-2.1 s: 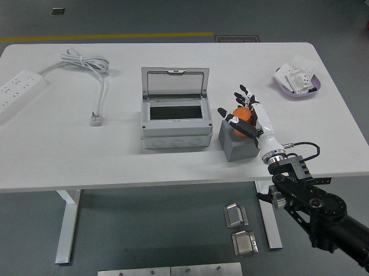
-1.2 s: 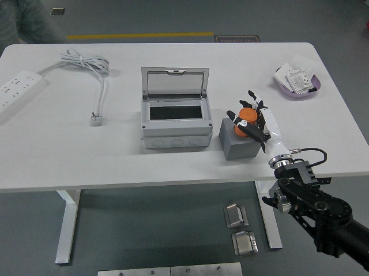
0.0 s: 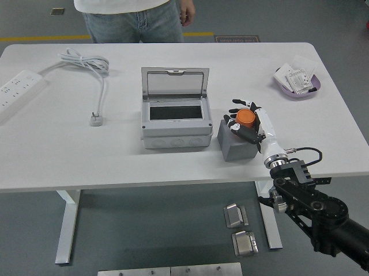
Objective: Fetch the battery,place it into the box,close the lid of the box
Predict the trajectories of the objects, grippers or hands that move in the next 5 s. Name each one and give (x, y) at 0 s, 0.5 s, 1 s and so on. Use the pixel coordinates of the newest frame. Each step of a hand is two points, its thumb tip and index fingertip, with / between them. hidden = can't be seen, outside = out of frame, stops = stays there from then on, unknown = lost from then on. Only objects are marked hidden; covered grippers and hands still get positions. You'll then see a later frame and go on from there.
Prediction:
orange cylindrical battery: (244, 123) (244, 123) (245, 118) (239, 96) (217, 87) (197, 97) (183, 103) (179, 102) (180, 97) (182, 106) (185, 112)
white and black robot hand: (225, 116)/(233, 101) (230, 114)/(230, 105) (233, 109)/(230, 102) (224, 91)/(221, 83) (201, 88)/(198, 81) (182, 99)/(179, 91) (166, 106)/(162, 99) (162, 106)/(156, 98) (164, 101)/(157, 90) (159, 105)/(159, 85) (155, 107)/(158, 82)
human hand on the right: (183, 22)/(184, 25) (214, 36)/(217, 39) (219, 41)/(225, 44) (217, 40)/(223, 44) (216, 40)/(222, 44) (216, 40)/(221, 44) (208, 37)/(210, 42) (197, 48)/(197, 56) (185, 68)/(187, 81) (183, 73)/(186, 87) (193, 76)/(196, 88)

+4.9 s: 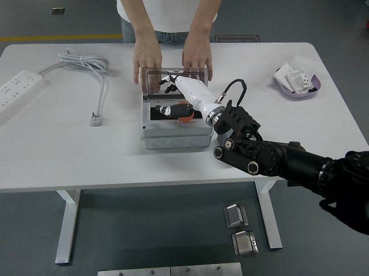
orange cylindrical battery: (185, 112) (186, 113) (186, 112) (181, 116) stops
transparent hinged box lid: (175, 83) (175, 83) (175, 83) (175, 83) (175, 83) (175, 83) (175, 84) (176, 90) (176, 100) (176, 107) (176, 109)
white and black robot hand: (156, 108)/(159, 83) (152, 105)/(157, 75) (153, 80)/(160, 47) (154, 56)/(166, 29) (162, 54)/(175, 33) (174, 66)/(188, 52) (174, 73)/(188, 60) (167, 87)/(179, 71) (161, 105)/(170, 85) (158, 116)/(166, 95) (170, 114)/(178, 93)
human hand on the right: (184, 74)/(186, 87) (227, 84)/(235, 92) (175, 108)/(182, 119) (204, 81)/(208, 87) (185, 75)/(188, 89) (182, 75)/(184, 90) stops

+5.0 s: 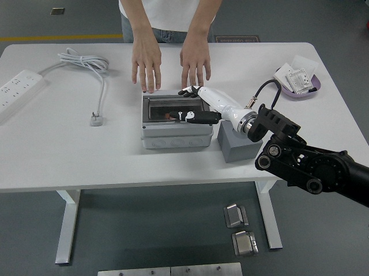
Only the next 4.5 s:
white and black robot hand: (170, 114)/(178, 93) (197, 101)/(205, 78) (259, 88)/(256, 71) (283, 77)/(267, 69) (286, 78)/(265, 76) (283, 81)/(258, 81) (277, 81)/(253, 83) (269, 85)/(246, 87) (267, 88)/(246, 89) (277, 85)/(257, 86)
human hand on the left: (158, 75)/(158, 89) (93, 13)/(92, 25) outside outside outside outside outside outside outside outside
human hand on the right: (182, 72)/(184, 88) (163, 60)/(169, 68) outside outside outside outside outside outside outside outside

